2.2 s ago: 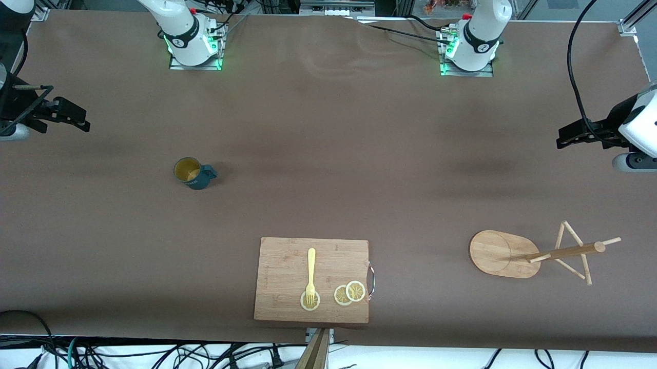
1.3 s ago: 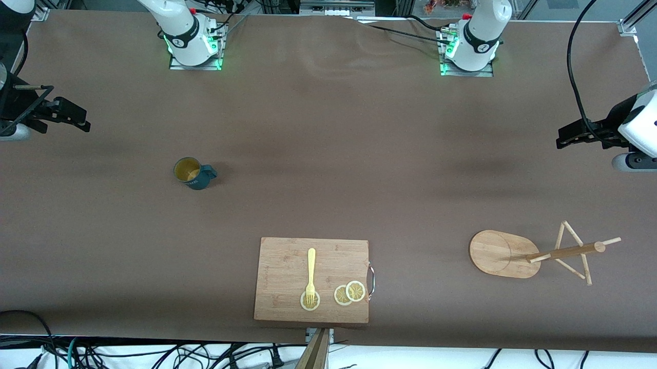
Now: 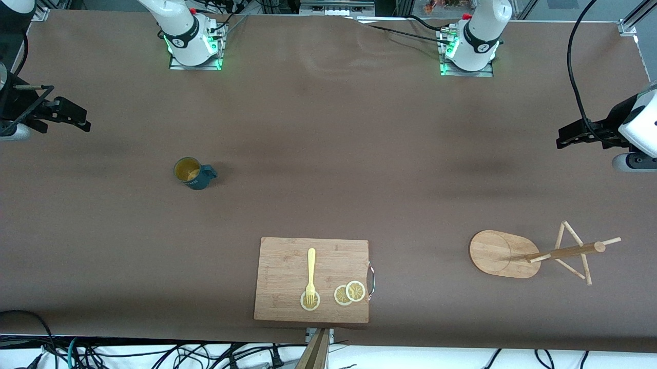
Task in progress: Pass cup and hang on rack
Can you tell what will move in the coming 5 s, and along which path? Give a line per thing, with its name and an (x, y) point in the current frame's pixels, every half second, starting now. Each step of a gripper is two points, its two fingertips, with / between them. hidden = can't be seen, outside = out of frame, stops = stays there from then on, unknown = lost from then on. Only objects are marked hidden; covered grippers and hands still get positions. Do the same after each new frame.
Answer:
teal mug with yellow interior: (193, 173) (193, 173) (193, 173) (193, 173) (193, 173) (193, 173) (195, 175) (198, 177) (225, 173) (275, 164) (339, 164)
robot's left gripper: (559, 144)/(600, 144) (559, 144)/(600, 144) (559, 144)/(600, 144) (554, 144)/(595, 145) (553, 144)/(594, 145) (554, 144)/(595, 145) (554, 144)/(595, 145) (554, 144)/(595, 145) (553, 142)/(594, 144) (553, 139)/(594, 146) (545, 131)/(577, 154)
robot's right gripper: (48, 129)/(88, 128) (50, 129)/(89, 128) (82, 139)/(118, 137) (124, 170)/(156, 167) (150, 174)/(178, 170) (157, 176)/(184, 173) (175, 179)/(186, 178) (180, 181)/(181, 181) (183, 177)/(185, 176) (254, 170)/(256, 170) (337, 163)/(338, 163)

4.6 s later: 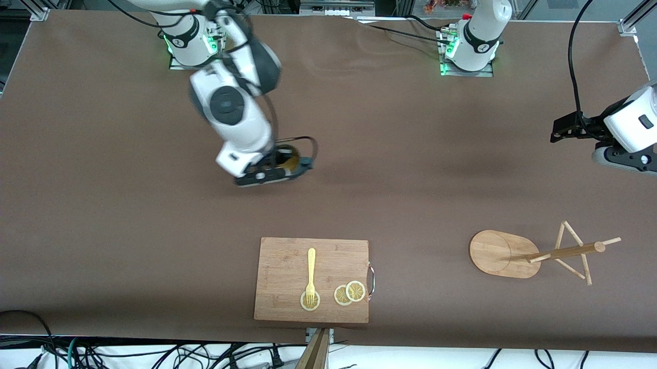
teal mug with yellow interior: (291, 162) (350, 165) (358, 168) stops
robot's left gripper: (553, 138)/(594, 147) (542, 130)/(571, 155) (523, 125)/(534, 159) (493, 136)/(496, 169) (445, 145)/(446, 176) (408, 149)/(409, 178) (397, 156)/(399, 183) (394, 159)/(398, 185) (388, 165)/(391, 190) (377, 162)/(380, 187) (370, 158)/(371, 183)
robot's right gripper: (272, 167)/(273, 167) (343, 164)/(344, 164) (344, 169)/(345, 169) (340, 171)/(351, 171) (297, 164)/(328, 165) (202, 166)/(239, 162) (115, 171)/(153, 161) (113, 163)/(151, 154) (112, 161)/(150, 152) (102, 160)/(141, 151) (54, 140)/(94, 136)

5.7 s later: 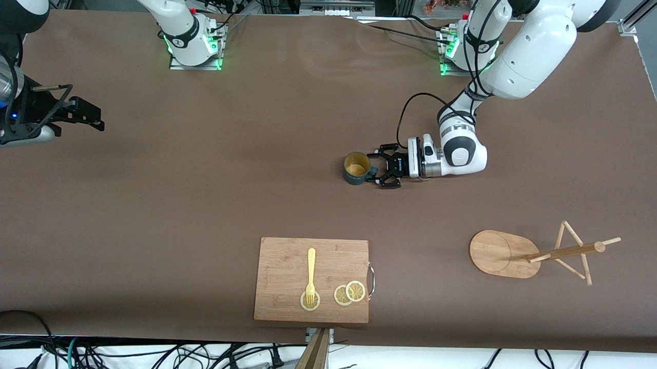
teal mug with yellow interior: (358, 169) (360, 170) (370, 173) (406, 173) (465, 169) (503, 173) (534, 176) (545, 189) (557, 207) (563, 218) (568, 225)
robot's left gripper: (367, 157)/(368, 180) (369, 168)/(369, 175) (375, 172)/(375, 179) (413, 162)/(413, 169) (478, 153)/(476, 158) (517, 151)/(514, 155) (541, 156)/(535, 158) (551, 169)/(544, 170) (563, 187)/(556, 189) (567, 197)/(559, 199) (573, 206)/(565, 207)

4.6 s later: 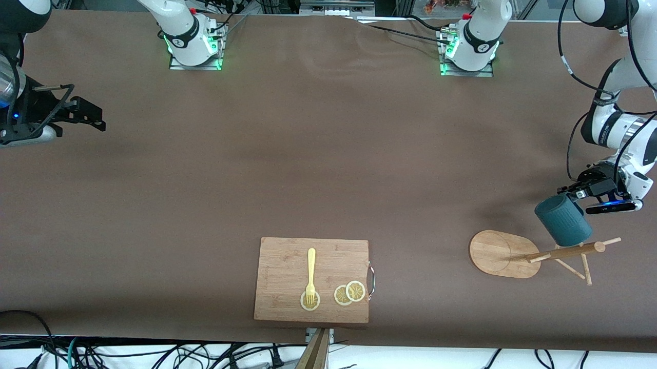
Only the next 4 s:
robot's left gripper: (568, 199)/(560, 200) (573, 206)/(565, 208) (570, 208)/(562, 209) (569, 209)/(559, 210) (580, 203)/(549, 206) (568, 174)/(539, 175) (575, 129)/(562, 135) (582, 121)/(601, 132) (570, 156)/(608, 168)

